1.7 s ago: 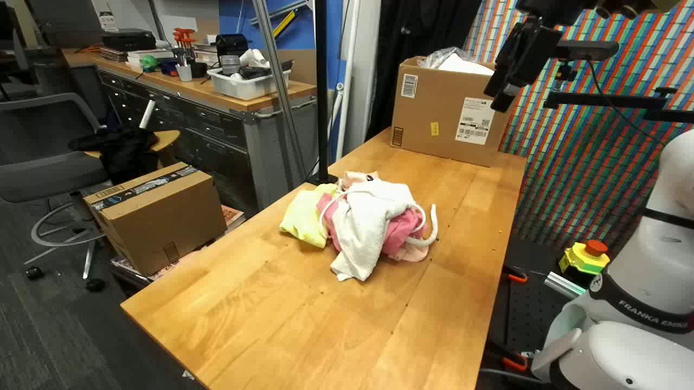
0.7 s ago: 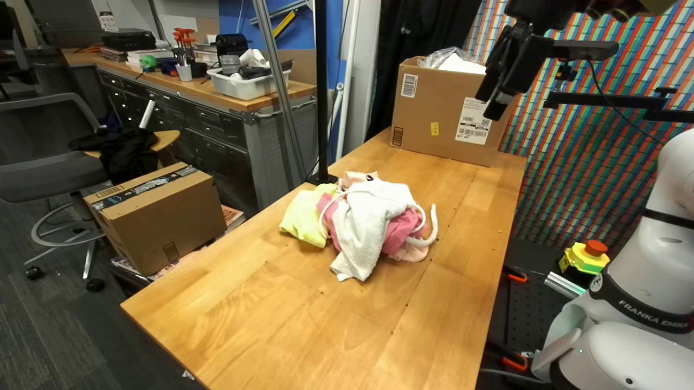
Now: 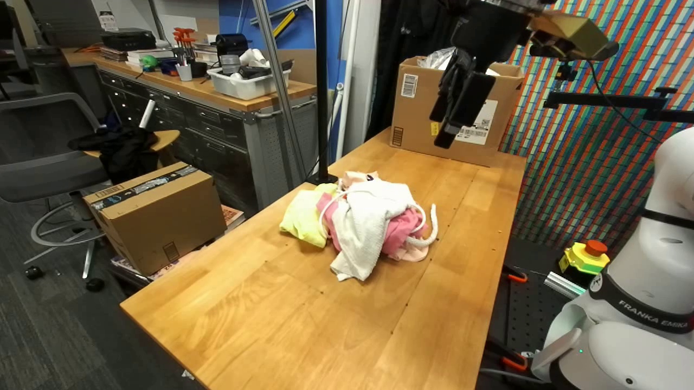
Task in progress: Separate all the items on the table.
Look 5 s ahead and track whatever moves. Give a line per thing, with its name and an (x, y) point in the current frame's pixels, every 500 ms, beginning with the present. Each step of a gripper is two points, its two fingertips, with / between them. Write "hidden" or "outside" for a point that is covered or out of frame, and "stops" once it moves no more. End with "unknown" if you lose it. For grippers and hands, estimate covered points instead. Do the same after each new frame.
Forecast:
white towel: (367, 224) (367, 224) (367, 224) (367, 224) (367, 224) (366, 225) (365, 226) (364, 227) (364, 216) (365, 175) (380, 130)
pink cloth: (374, 224) (374, 224) (374, 224) (374, 224) (374, 224) (374, 224) (374, 224) (374, 224) (372, 215) (372, 183) (386, 151)
thin white cord: (371, 212) (371, 212) (371, 212) (371, 212) (371, 212) (371, 212) (371, 212) (371, 212) (371, 207) (371, 190) (375, 167)
gripper: (434, 120)/(439, 145) (407, 140)/(403, 165) (400, 168)/(394, 193) (391, 187)/(382, 213) (386, 197)/(375, 223) (388, 204)/(376, 231) (385, 210)/(375, 232) (380, 215)/(377, 222) (382, 197)/(381, 200) (386, 153)/(384, 157) (403, 111)/(401, 113)

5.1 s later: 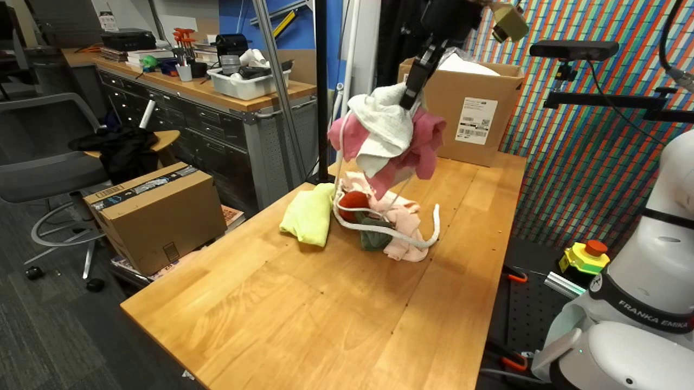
white towel: (383, 125) (394, 87) (444, 35) (534, 9) (510, 19) (456, 38) (402, 56) (382, 101) (387, 168) (402, 245) (421, 316)
pink cloth: (388, 147) (401, 114) (450, 71) (526, 39) (504, 49) (457, 70) (410, 90) (386, 134) (384, 190) (390, 251) (407, 316)
thin white cord: (375, 164) (379, 146) (407, 116) (469, 100) (457, 108) (424, 122) (391, 136) (374, 163) (369, 201) (369, 244) (374, 282)
gripper: (406, 104)/(405, 106) (421, 66)/(420, 67) (469, 15)/(467, 16) outside outside outside (428, 24)/(427, 25) (403, 68)/(402, 71) (391, 124)/(392, 127) (401, 191)/(404, 195) (423, 259)/(427, 265)

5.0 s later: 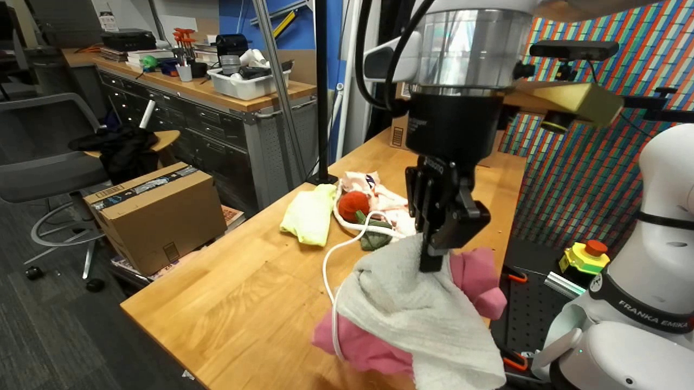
white towel: (421, 316) (388, 337) (367, 358) stops
pink cloth: (407, 316) (396, 343) (393, 379) stops
thin white cord: (374, 282) (368, 295) (369, 308) stops
gripper: (423, 259)/(427, 265) (406, 306)/(409, 314) (390, 318)/(393, 338) (392, 300)/(398, 352) (395, 273)/(401, 323) (397, 241)/(396, 282) (399, 222)/(392, 258) (392, 192)/(380, 225) (390, 181)/(374, 210) (396, 188)/(378, 212) (403, 183)/(383, 202)

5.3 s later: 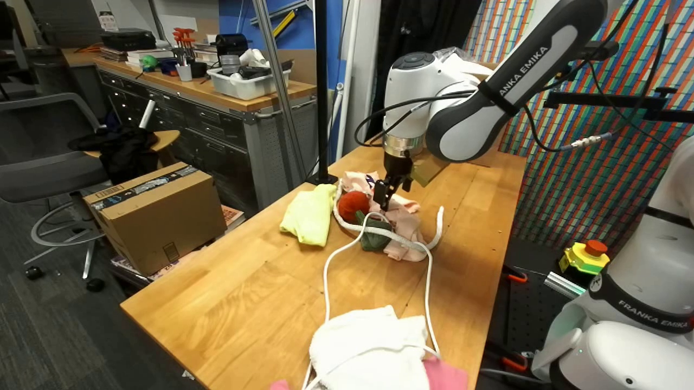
peach cloth: (388, 213) (388, 213) (388, 213) (388, 213) (388, 211) (387, 196) (385, 169) (381, 143) (388, 136) (395, 137) (396, 161)
gripper: (405, 190)/(385, 209) (404, 198)/(385, 215) (401, 196)/(382, 211) (398, 204)/(382, 218) (392, 204)/(386, 209) (393, 186)/(390, 189) (395, 150)/(391, 152) (391, 122)/(387, 124) (401, 114)/(396, 115) (410, 102)/(402, 105) (418, 97)/(395, 106)

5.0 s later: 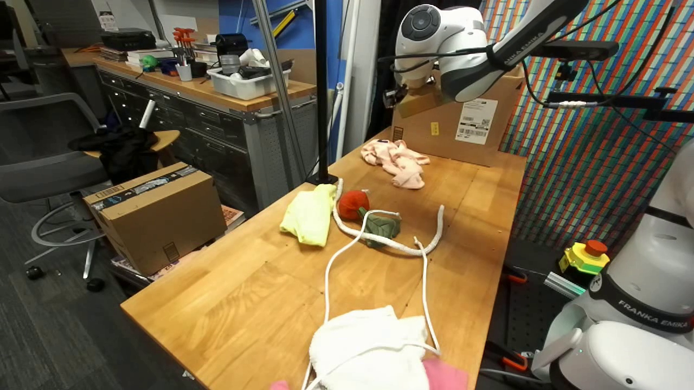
gripper: (418, 97)/(395, 106) (403, 122)/(378, 135) (392, 147)/(372, 167) (378, 165)/(365, 194) (366, 176)/(357, 209) (349, 186)/(339, 219) (330, 192)/(325, 225) (318, 200)/(317, 230) (315, 211)/(313, 238) (312, 208)/(307, 232) (315, 213)/(310, 235)

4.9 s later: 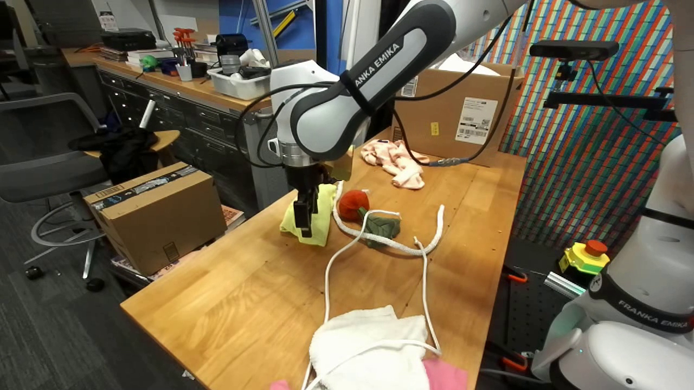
yellow cloth: (309, 216) (310, 216) (311, 217) (306, 223) (300, 230) (291, 240) (271, 262) (247, 271) (231, 281) stops
gripper: (314, 212)/(309, 235) (319, 216)/(314, 238) (320, 218)/(314, 239) (317, 222)/(312, 244) (311, 229)/(306, 252) (299, 247)/(294, 273) (278, 269)/(274, 300) (252, 271)/(244, 305) (238, 283)/(226, 319) (219, 301)/(205, 344) (200, 261)/(186, 302)

